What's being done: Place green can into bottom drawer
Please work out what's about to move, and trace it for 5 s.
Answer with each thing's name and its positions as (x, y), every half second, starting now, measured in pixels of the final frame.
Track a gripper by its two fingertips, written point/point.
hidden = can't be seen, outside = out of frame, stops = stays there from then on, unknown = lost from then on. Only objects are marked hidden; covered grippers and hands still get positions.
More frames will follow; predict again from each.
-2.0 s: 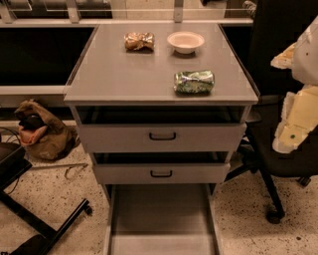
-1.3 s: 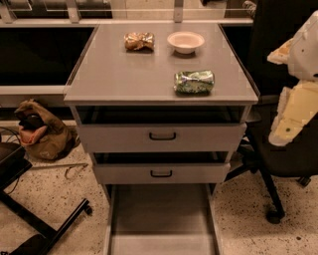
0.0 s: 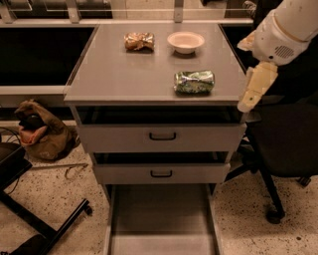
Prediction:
green can: (194, 82) (194, 82) (194, 82) (194, 82) (194, 82) (194, 82) (194, 82) (193, 87) (193, 94) (199, 94) (193, 112)
robot gripper: (242, 109)/(238, 46) (226, 106)/(223, 52) (218, 106)/(215, 54) (206, 102)/(200, 54) (196, 102)/(187, 57) (194, 98)/(188, 64) (191, 94)/(188, 70) (191, 99)/(188, 74) (191, 106)/(187, 81) (195, 108)/(193, 81) (191, 127)/(190, 99)

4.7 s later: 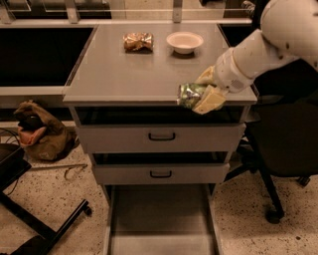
green can: (201, 97) (190, 119) (183, 130) (180, 143) (177, 170) (176, 182) (173, 185) (164, 198) (157, 208) (152, 215) (143, 224)
robot gripper: (197, 111)/(196, 83) (188, 135)/(187, 107) (182, 145)/(181, 119) (178, 158)/(178, 131) (174, 185)/(176, 160) (174, 196)/(176, 171) (171, 200)/(173, 175) (162, 212)/(164, 188) (155, 222)/(157, 198) (150, 228)/(152, 206) (141, 236)/(145, 215)

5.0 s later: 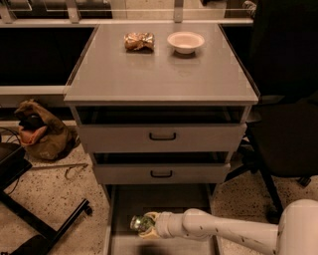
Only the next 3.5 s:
green can: (143, 224) (143, 222) (145, 220) (148, 220) (151, 223) stops
robot gripper: (141, 236)/(145, 215) (141, 234)/(144, 213) (143, 232)/(146, 212) (145, 231)/(150, 213) (148, 233)/(153, 215) stops

